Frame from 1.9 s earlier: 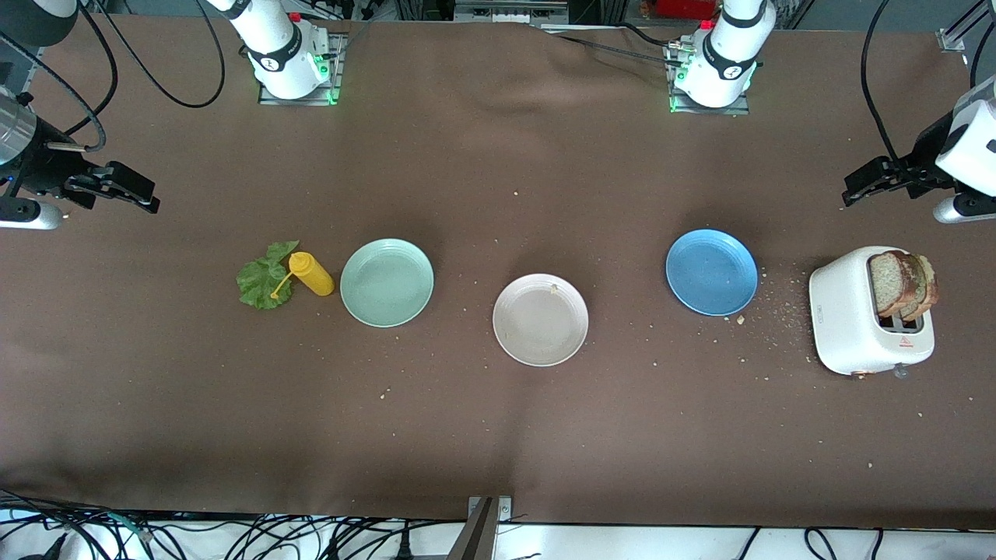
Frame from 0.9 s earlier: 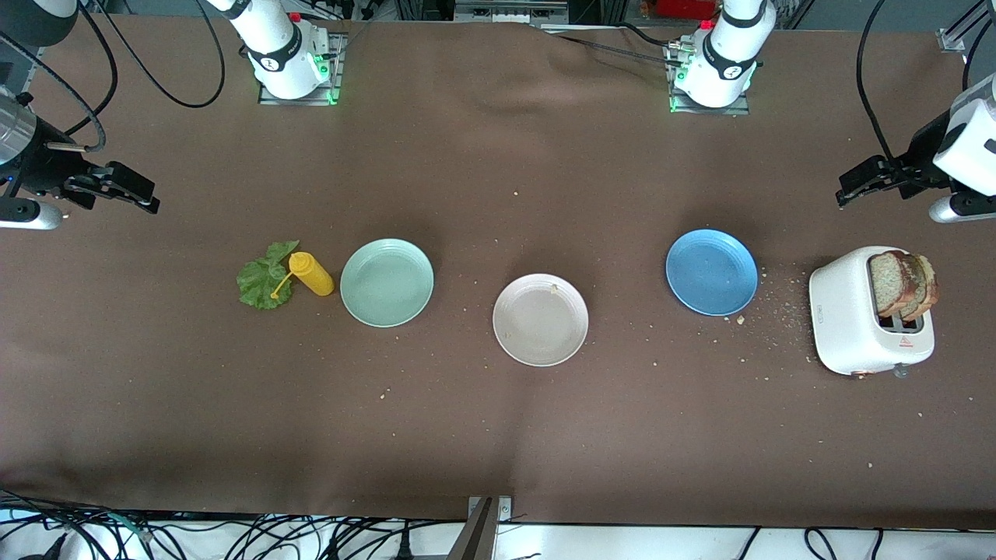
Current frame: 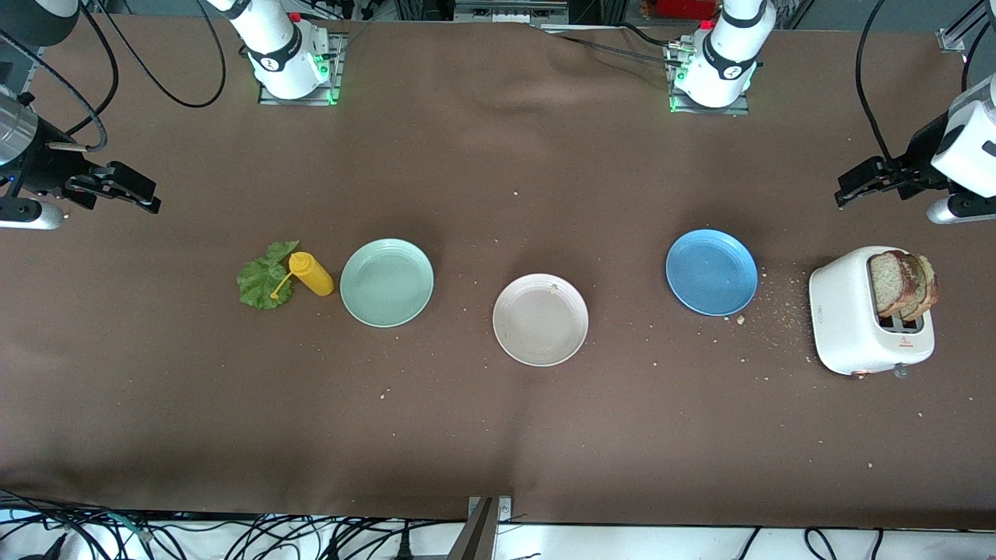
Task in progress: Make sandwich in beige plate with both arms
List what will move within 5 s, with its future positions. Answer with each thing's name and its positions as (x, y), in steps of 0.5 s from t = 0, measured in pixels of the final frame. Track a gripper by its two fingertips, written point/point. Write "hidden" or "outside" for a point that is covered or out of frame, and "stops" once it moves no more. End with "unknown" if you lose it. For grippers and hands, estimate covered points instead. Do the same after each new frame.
robot's left gripper: (838, 200)/(896, 194) (837, 199)/(896, 193) (837, 199)/(896, 193) (837, 199)/(896, 193) (837, 199)/(895, 193) (836, 197)/(894, 191) (835, 196)/(894, 190) (835, 196)/(893, 190) (834, 194)/(892, 188) (831, 187)/(888, 181) (823, 216)/(880, 209)
robot's right gripper: (96, 204)/(155, 208) (96, 204)/(155, 208) (96, 204)/(155, 208) (97, 204)/(156, 208) (97, 204)/(156, 208) (97, 204)/(157, 208) (97, 204)/(157, 208) (97, 204)/(157, 208) (100, 203)/(159, 206) (126, 190)/(184, 191) (137, 203)/(193, 205)

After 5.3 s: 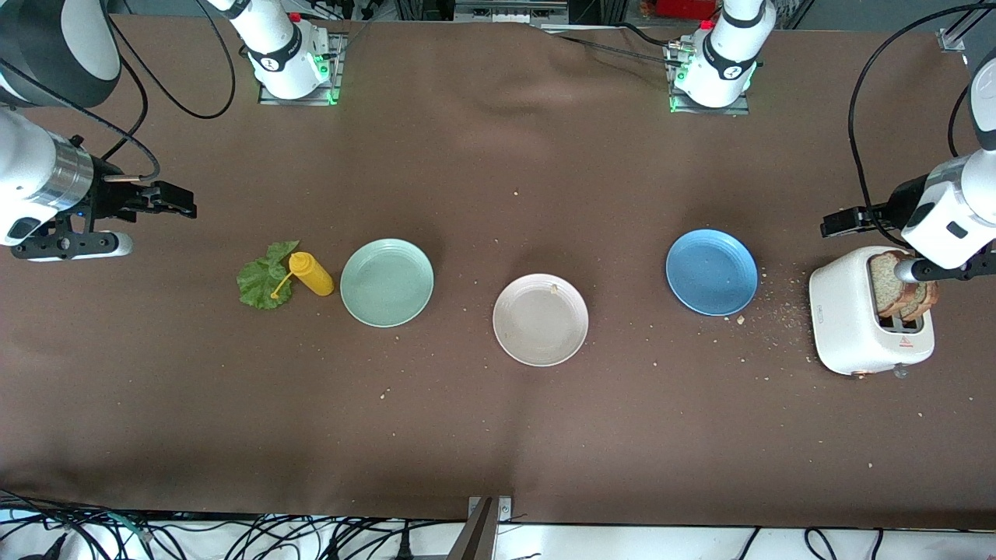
yellow mustard bottle: (311, 274) (311, 274) (311, 274) (311, 274) (311, 274) (311, 274) (311, 274) (311, 274) (310, 275) (302, 276) (269, 277)
toasted bread slice: (892, 283) (892, 283) (892, 283) (892, 283) (892, 283) (890, 283) (892, 286) (892, 296) (823, 293) (729, 286) (627, 277)
robot's left gripper: (824, 230)/(879, 225) (861, 249)/(911, 246) (867, 266)/(913, 266) (868, 269)/(914, 270) (867, 274)/(910, 274) (870, 274)/(891, 275) (897, 271)/(903, 271) (914, 278)/(920, 279) (845, 272)/(850, 273) (748, 261)/(752, 263) (636, 262)/(639, 263)
robot's right gripper: (136, 217)/(191, 213) (136, 251)/(184, 228) (166, 279)/(192, 240) (208, 305)/(219, 257) (243, 301)/(246, 256) (274, 299)/(278, 257) (299, 298)/(302, 256) (310, 296)/(312, 254) (320, 295)/(322, 255) (322, 279)/(323, 268) (286, 277)/(286, 270)

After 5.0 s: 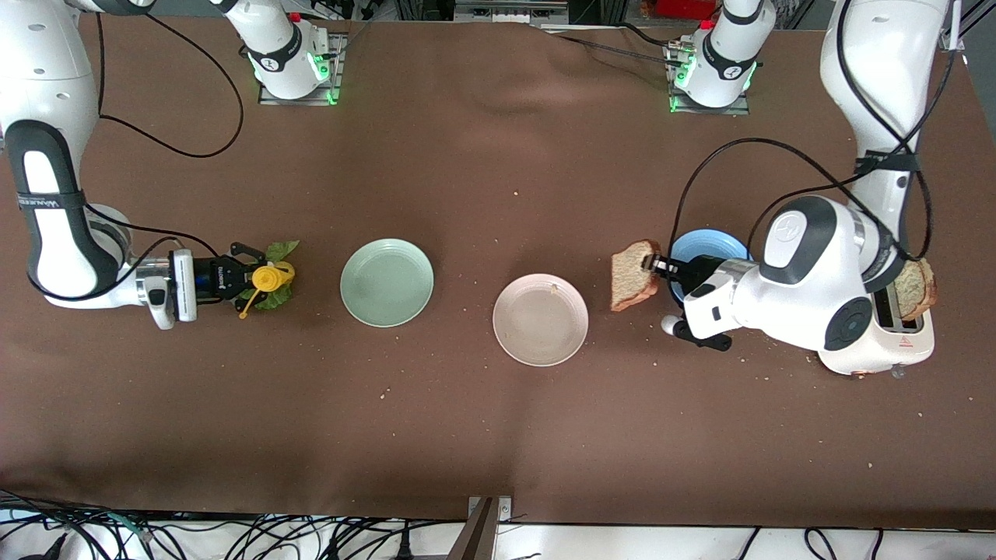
yellow mustard bottle: (272, 277) (231, 282) (250, 289) (290, 289) (347, 274) (403, 250) (432, 222) (426, 221) (402, 235) (346, 272) (313, 286)
toasted bread slice: (633, 275) (556, 292) (535, 307) (540, 315) (546, 320) stops
robot's left gripper: (643, 261)/(646, 262) (566, 281)/(569, 281) (539, 296)/(542, 296) (541, 303)/(560, 307) (587, 319)/(616, 325) (678, 310)/(710, 318) (744, 280)/(784, 290) (814, 252)/(863, 261) (829, 250)/(880, 258) stops
robot's right gripper: (289, 278)/(289, 270) (247, 278)/(247, 276) (260, 285)/(261, 282) (299, 278)/(300, 275) (348, 268)/(349, 265) (394, 251)/(395, 248) (422, 235)/(422, 233) (422, 228)/(422, 226) (394, 243)/(395, 241) (342, 274)/(343, 271) (321, 285)/(322, 282)

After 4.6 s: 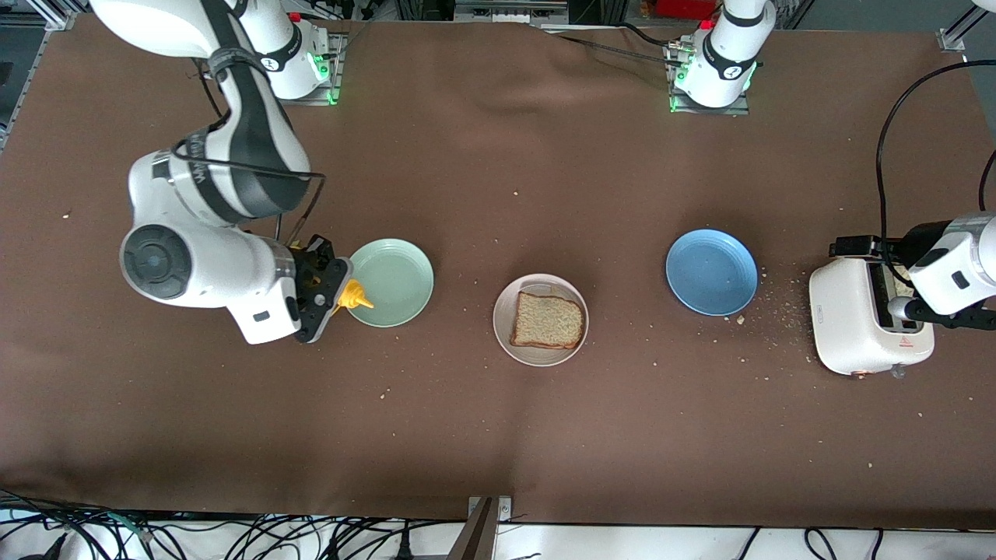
yellow mustard bottle: (330, 283) (306, 287) (287, 276) (298, 268) (309, 267) stops
robot's right gripper: (329, 280)/(330, 277) (318, 284)/(319, 281) (301, 275)/(300, 272) (316, 265)/(315, 262) (326, 266)/(325, 264) (315, 284)/(310, 257) (262, 293)/(255, 250) (216, 290)/(224, 252) (221, 290)/(246, 263) (238, 274)/(273, 259) (244, 276)/(281, 265)

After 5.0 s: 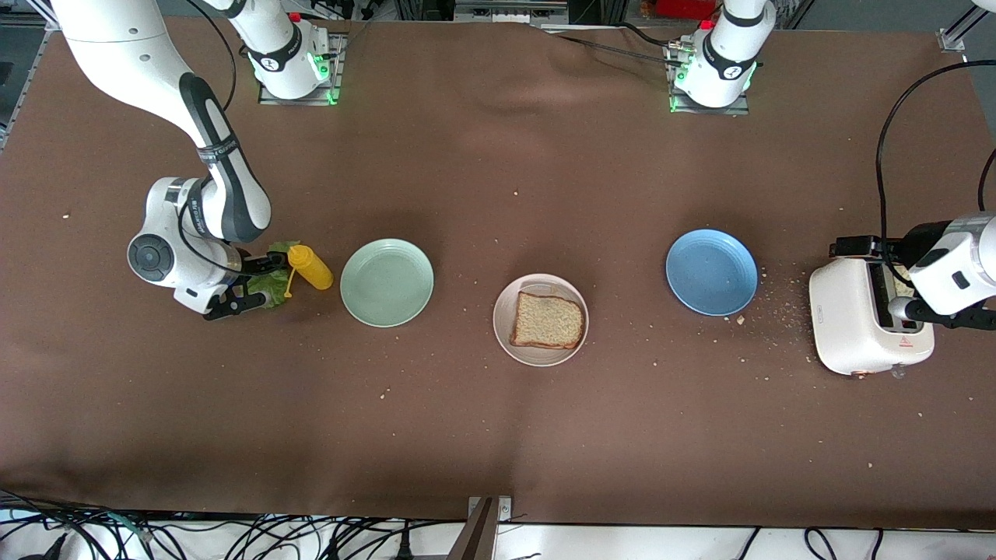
green lettuce leaf: (266, 277) (268, 277) (264, 277) (245, 276) (244, 270) (309, 272) (405, 291) (484, 314) (520, 324) (525, 320) (530, 320)
robot's right gripper: (244, 276)/(281, 265) (255, 273)/(278, 269) (262, 270)/(271, 268) (233, 270)/(241, 268) (205, 258)/(214, 256) (297, 251)/(305, 251) (408, 272)/(415, 274) (495, 293)/(500, 296) (529, 312)/(533, 315) (529, 299)/(546, 314) (522, 294)/(548, 319)

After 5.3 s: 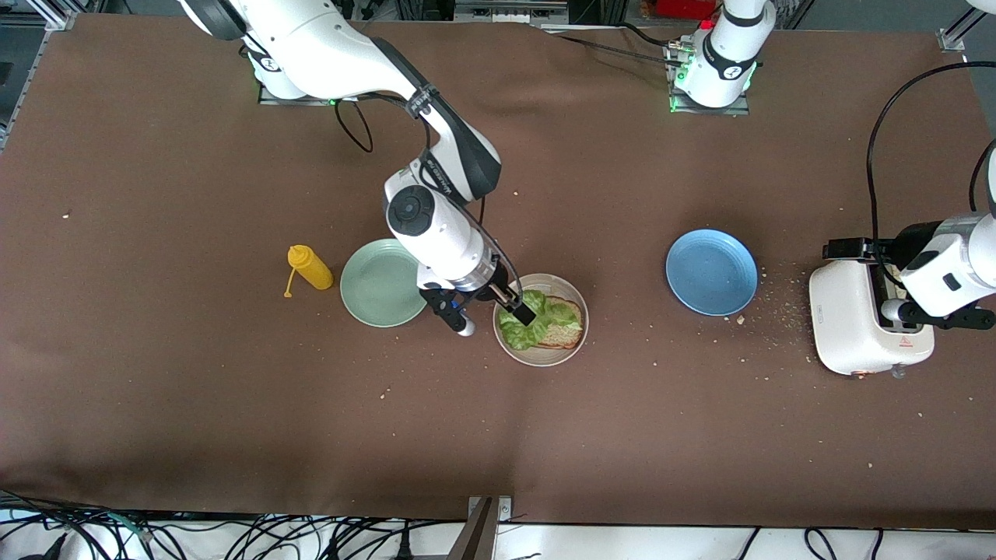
toasted bread slice: (914, 288) (914, 288) (914, 288) (914, 288) (914, 288) (916, 288) (919, 288) (897, 276) (750, 260) (621, 280) (532, 303)
robot's left gripper: (825, 251)/(878, 257) (825, 251)/(878, 257) (855, 261)/(911, 265) (906, 275)/(965, 280) (912, 283)/(964, 290) (898, 281)/(926, 280) (918, 279)/(923, 279) (930, 257)/(935, 258) (770, 247)/(775, 248) (625, 273)/(628, 273) (543, 295)/(545, 295)
robot's right gripper: (500, 294)/(529, 320) (401, 285)/(442, 306) (264, 280)/(317, 284) (160, 248)/(218, 248) (142, 211)/(199, 212) (122, 182)/(183, 184) (111, 182)/(170, 187) (114, 184)/(173, 188) (109, 189)/(169, 193) stops

